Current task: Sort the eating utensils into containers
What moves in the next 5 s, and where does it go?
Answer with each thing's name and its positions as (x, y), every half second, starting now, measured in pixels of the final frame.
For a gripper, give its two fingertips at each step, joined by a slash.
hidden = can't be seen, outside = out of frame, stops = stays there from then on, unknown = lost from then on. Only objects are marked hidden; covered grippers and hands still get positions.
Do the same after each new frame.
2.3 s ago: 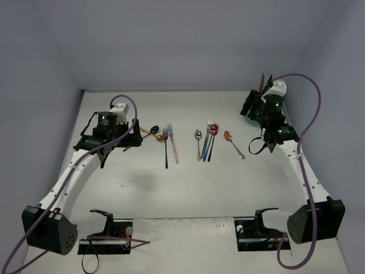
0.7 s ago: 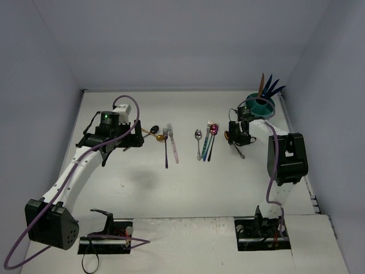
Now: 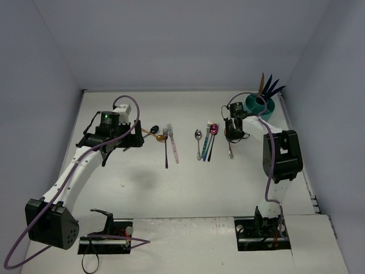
small iridescent spoon: (229, 142) (240, 103) hidden hidden hidden hidden (250, 96) (250, 96) (250, 96) (250, 96) hidden
silver spoon: (198, 143) (198, 143) (198, 143) (198, 143) (198, 143) (198, 143) (198, 143) (198, 143) (198, 143) (206, 135) (229, 109)
robot's right gripper: (229, 140)/(229, 140) (240, 97)/(240, 97) (255, 82)/(255, 82) (252, 91)/(252, 91) (247, 97)/(253, 97) (216, 98)/(224, 98) (192, 138)/(197, 138) (193, 144)/(198, 144) (197, 141)/(201, 142) (197, 142)/(197, 142) (204, 120)/(204, 120)

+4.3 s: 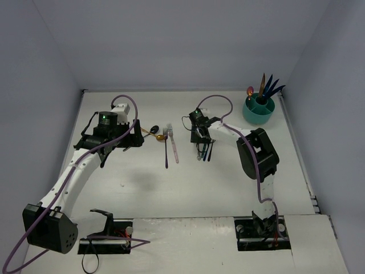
silver spoon: (198, 143) (221, 118) (244, 92) (248, 93) hidden hidden hidden (248, 96) stops
robot's left gripper: (127, 140)/(143, 140) (127, 140)/(143, 140) (127, 140)/(143, 140) (127, 140)/(143, 140) (127, 141)/(143, 140) (128, 141)/(144, 140) (127, 141)/(143, 140) (128, 141)/(144, 141) (136, 130)/(150, 136) (152, 137)/(158, 145) (160, 135)/(164, 140)
robot's right gripper: (196, 142)/(199, 142) (197, 134)/(197, 134) (243, 85)/(243, 85) (256, 84)/(256, 84) (253, 88)/(253, 88) (252, 91)/(252, 91) (249, 94)/(254, 95) (251, 79)/(261, 81) (240, 124)/(248, 126) (233, 134)/(241, 135) (233, 135)/(241, 137)

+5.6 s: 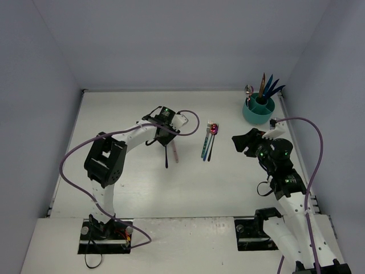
gold spoon: hidden hidden hidden hidden hidden hidden (169, 115) (176, 118) (179, 121) (185, 120) (200, 115)
robot's left gripper: (162, 139)/(165, 142) (163, 138)/(165, 140) (163, 139)/(163, 139) (163, 131)/(163, 131) (164, 122)/(164, 122) (165, 118)/(165, 118) (170, 109)/(170, 109) (174, 113)/(174, 113) (177, 116)/(177, 116) (176, 117)/(176, 117) (149, 116)/(160, 118)
robot's right gripper: (234, 137)/(242, 139) (234, 138)/(242, 140) (234, 139)/(243, 140) (234, 139)/(242, 141) (224, 140)/(232, 140) (200, 147)/(209, 143) (183, 141)/(193, 132) (175, 134)/(183, 121) (175, 128)/(180, 120) (183, 122)/(183, 122) (215, 110)/(215, 110)

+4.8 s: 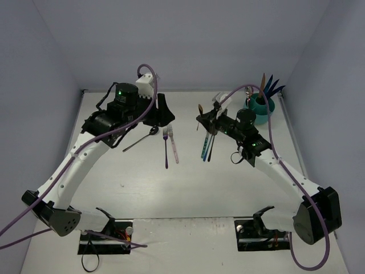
gold spoon: (200, 115) hidden hidden hidden hidden hidden hidden (249, 99) stops
large iridescent spoon with blue handle: (210, 140) (210, 140) (210, 140) (210, 140) (210, 140) (210, 140) (210, 140) (210, 140) (210, 140) (209, 139) (210, 128)
robot's left gripper: (164, 114)/(172, 116) (128, 124)/(144, 127) (117, 130)/(133, 131) (118, 130)/(135, 131) stops
robot's right gripper: (198, 117)/(198, 117) (243, 95)/(243, 95) (254, 88)/(254, 88) (250, 96)/(250, 96) (250, 99)/(251, 99) (249, 102)/(252, 102) (224, 113)/(229, 114) (211, 138)/(214, 139) (210, 139)/(212, 140) (211, 139)/(211, 139) (211, 135)/(211, 135)

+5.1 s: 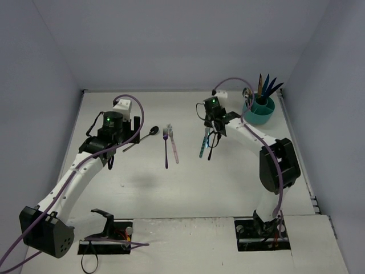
small iridescent spoon: (248, 98) hidden hidden hidden hidden (246, 100) (245, 102) (244, 104) stops
silver spoon: (247, 98) hidden hidden hidden hidden (245, 101) (245, 102) (244, 104) stops
large iridescent spoon with blue handle: (211, 124) (245, 91) (249, 88) (249, 92) (250, 94) (250, 96) (250, 98) (248, 99) stops
robot's left gripper: (120, 130)/(136, 132) (120, 130)/(136, 132) (121, 131)/(137, 133) (122, 132)/(138, 133) (122, 132)/(138, 134) (122, 132)/(138, 134) (122, 132)/(138, 134) (122, 132)/(138, 134) (122, 132)/(138, 133) (126, 133)/(141, 135) (136, 132)/(150, 136)
robot's right gripper: (211, 122)/(211, 122) (247, 87)/(247, 87) (251, 87)/(251, 87) (249, 83)/(249, 83) (254, 83)/(254, 83) (250, 96)/(250, 96) (251, 98)/(251, 98) (250, 101)/(250, 101) (254, 104)/(254, 104) (252, 93)/(257, 93) (243, 119)/(249, 120)

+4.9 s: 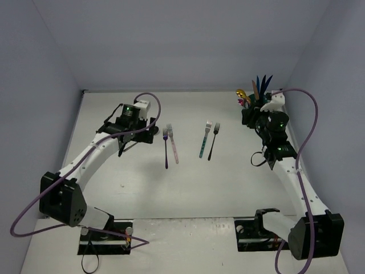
black spoon: (143, 138) (143, 138) (143, 138) (144, 140) (172, 136) (186, 139) (191, 140) (196, 139) hidden hidden hidden
robot's left gripper: (136, 134)/(151, 137) (134, 134)/(147, 138) (139, 139)/(145, 142) (144, 141)/(144, 141) (166, 135)/(166, 135) (185, 141)/(185, 141) (188, 143)/(188, 143) (183, 138)/(191, 145) (140, 124)/(154, 126) (126, 134)/(140, 136) (126, 132)/(140, 133)
robot's right gripper: (244, 110)/(251, 111) (239, 131)/(245, 131) (236, 135)/(243, 135) (234, 136)/(240, 136) (209, 134)/(218, 133) (198, 126)/(207, 125) (200, 125)/(204, 125) (205, 124)/(205, 124) (248, 91)/(248, 91) (270, 79)/(270, 79) (268, 79)/(268, 79)

